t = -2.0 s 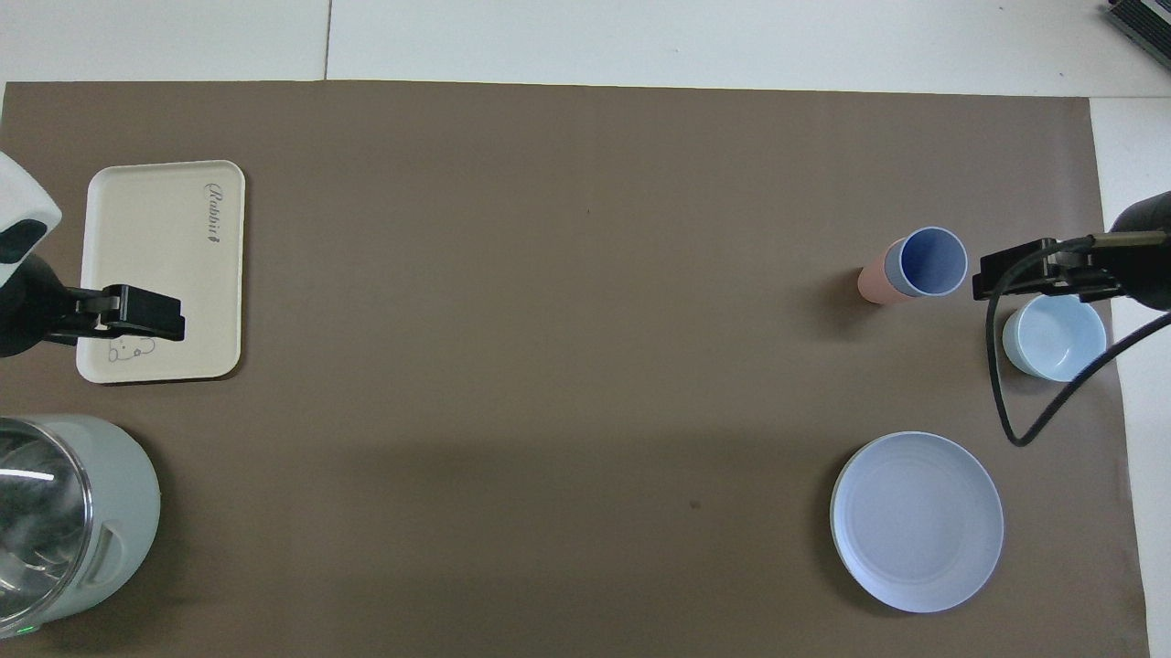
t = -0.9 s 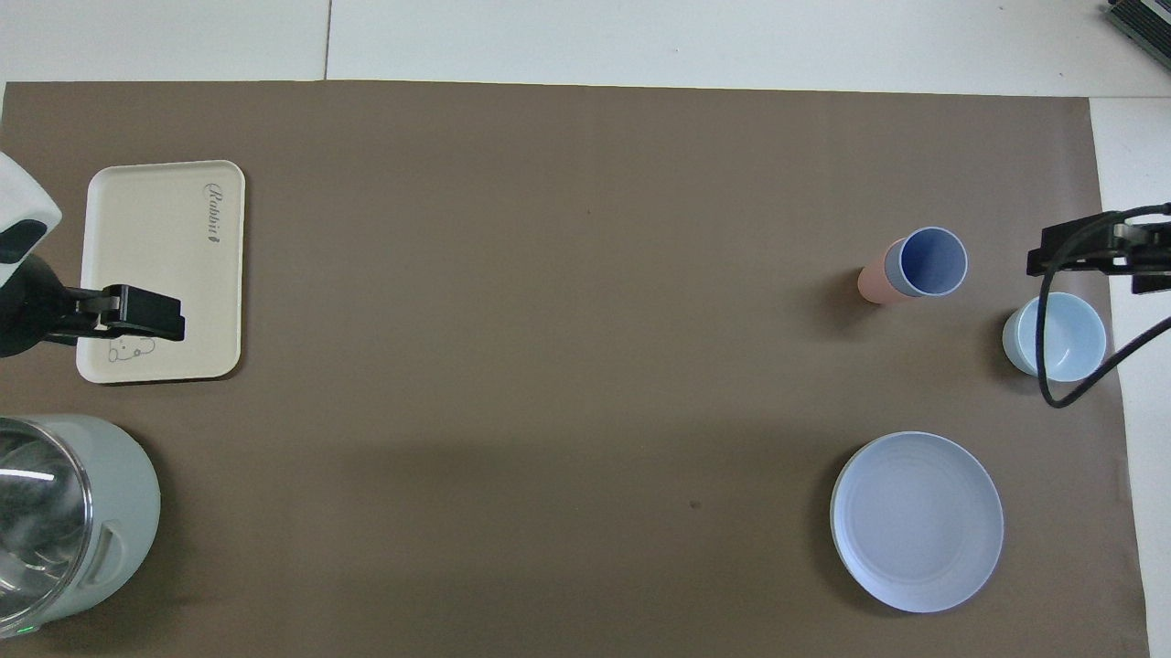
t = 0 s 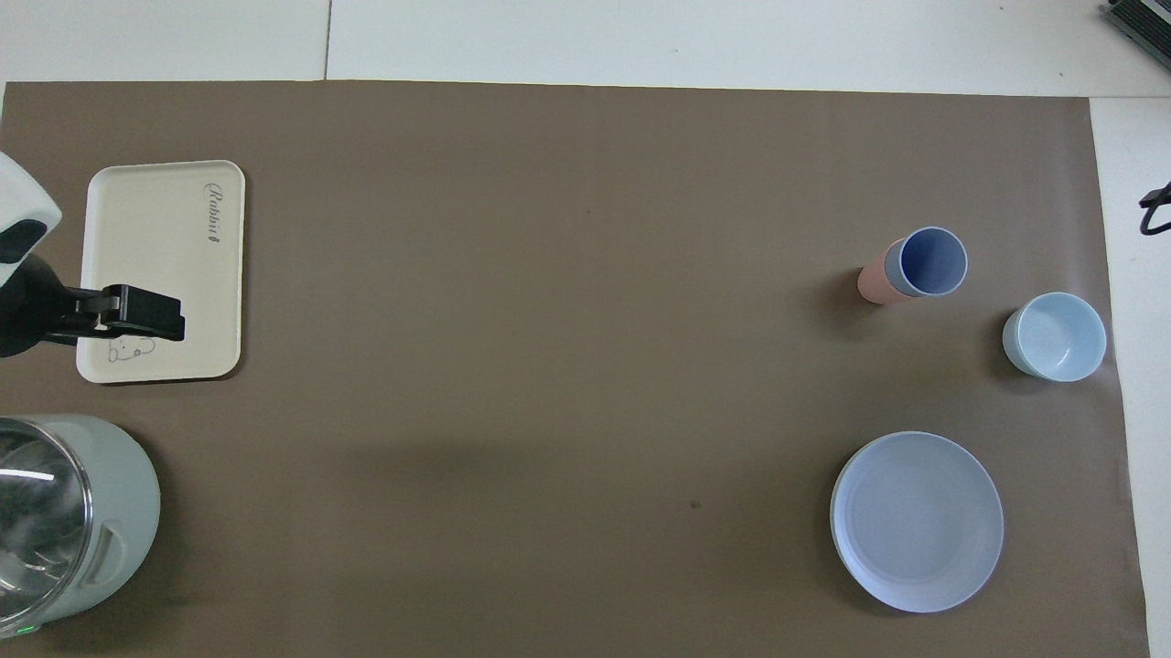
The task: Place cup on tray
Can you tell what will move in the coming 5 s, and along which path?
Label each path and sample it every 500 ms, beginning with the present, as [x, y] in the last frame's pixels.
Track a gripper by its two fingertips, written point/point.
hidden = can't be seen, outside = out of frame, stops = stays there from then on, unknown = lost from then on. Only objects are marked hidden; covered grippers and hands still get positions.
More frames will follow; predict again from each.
blue cup: [917, 267] [917, 267] [917, 267] [917, 267] [917, 267] [917, 267] [917, 267] [909, 267] [908, 267] [851, 255] [723, 247]
pink cup: [902, 272] [902, 272] [902, 272] [902, 272] [902, 272] [902, 272] [902, 272] [894, 272] [891, 272] [838, 262] [719, 257]
robot's left gripper: [174, 327]/[72, 333] [174, 327]/[72, 333] [174, 327]/[72, 333] [174, 327]/[72, 333] [174, 327]/[72, 333] [174, 327]/[72, 333] [172, 327]/[71, 333] [172, 331]/[71, 330] [173, 334]/[73, 332] [177, 322]/[77, 327] [334, 280]/[245, 313]
robot's right gripper: outside/[1151, 200] [1129, 233]/[1106, 165] [1050, 243]/[1039, 178] [981, 275]/[970, 214] [925, 298]/[913, 239] [911, 304]/[902, 244] [895, 305]/[888, 249] [879, 302]/[875, 248] [875, 305]/[870, 253] [823, 295]/[813, 236] [712, 298]/[706, 236]

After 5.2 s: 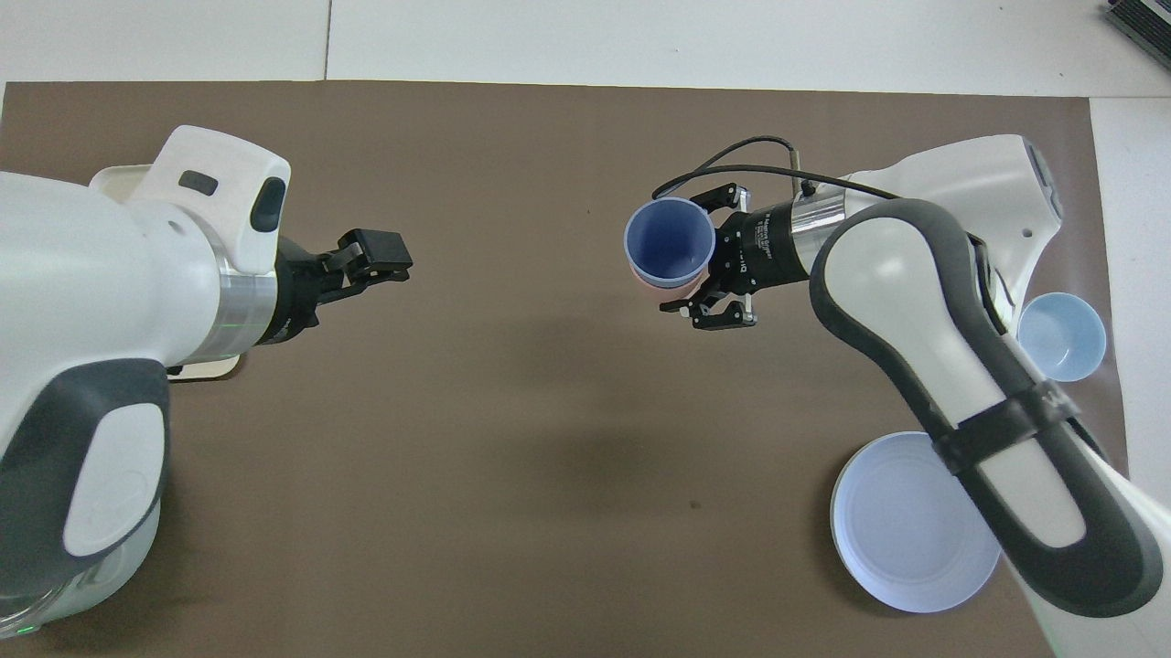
blue cup: [668, 245] [602, 269] [583, 272] [583, 270] [572, 257] [471, 227] [286, 241] [158, 280] [146, 293] [157, 297] [157, 296]
pink cup: [668, 256] [608, 280] [589, 281] [591, 280] [604, 273] [668, 248] [784, 230] [866, 240] [900, 246] [908, 242] [916, 240]
robot's left gripper: [396, 267]/[313, 311] [537, 265]/[465, 325] [571, 270]/[509, 321] [566, 287]/[551, 299] [554, 282]/[550, 285] [443, 237]/[439, 240] [231, 261]/[227, 263] [116, 285]/[112, 286] [105, 295]/[101, 296] [130, 289]/[95, 300] [123, 258]/[53, 271]
robot's right gripper: [664, 303]/[661, 240] [613, 326]/[609, 259] [596, 323]/[593, 256] [597, 322]/[595, 255] [606, 319]/[603, 253] [671, 284]/[675, 219] [776, 270]/[779, 209] [850, 278]/[857, 222] [882, 279]/[887, 226] [885, 277]/[891, 225] [892, 268]/[902, 218]

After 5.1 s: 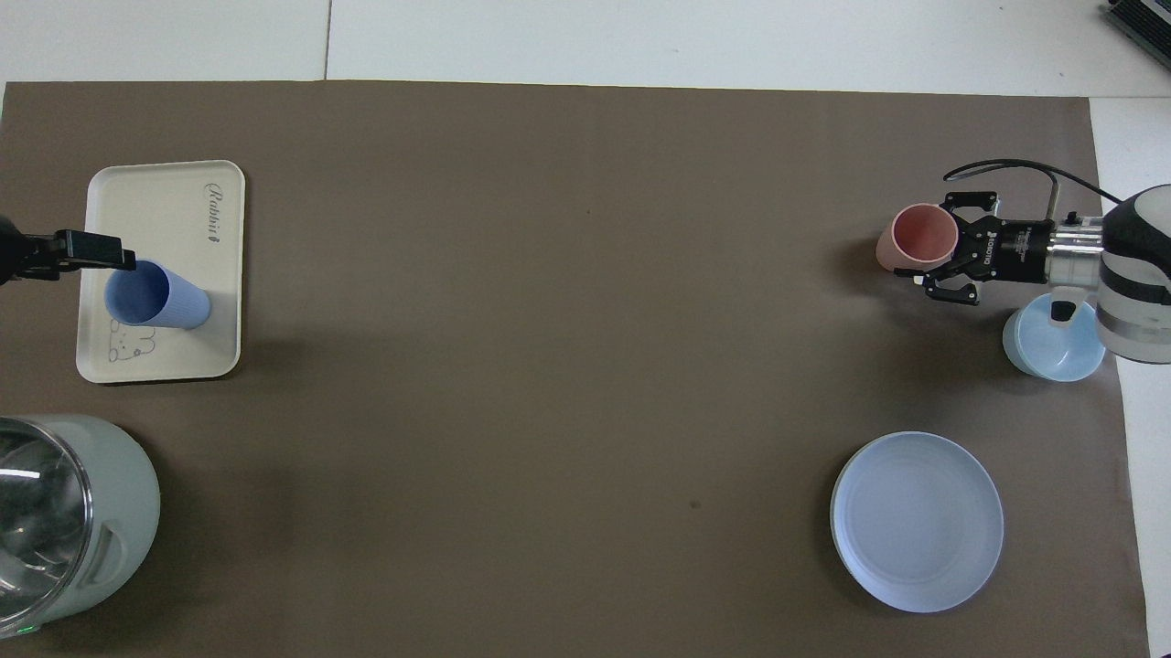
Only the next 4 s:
robot's left gripper: [126, 259]/[52, 268] [215, 288]/[131, 283] [171, 308]/[71, 303] [139, 315]/[36, 312] [151, 326]/[50, 324] stops
robot's right gripper: [894, 268]/[905, 218] [913, 274]/[927, 216] [989, 280]/[987, 216] [1034, 271]/[988, 214] [999, 285]/[924, 260] [1030, 295]/[939, 283] [1054, 290]/[959, 281] [1051, 311]/[957, 305] [1053, 310]/[959, 305]

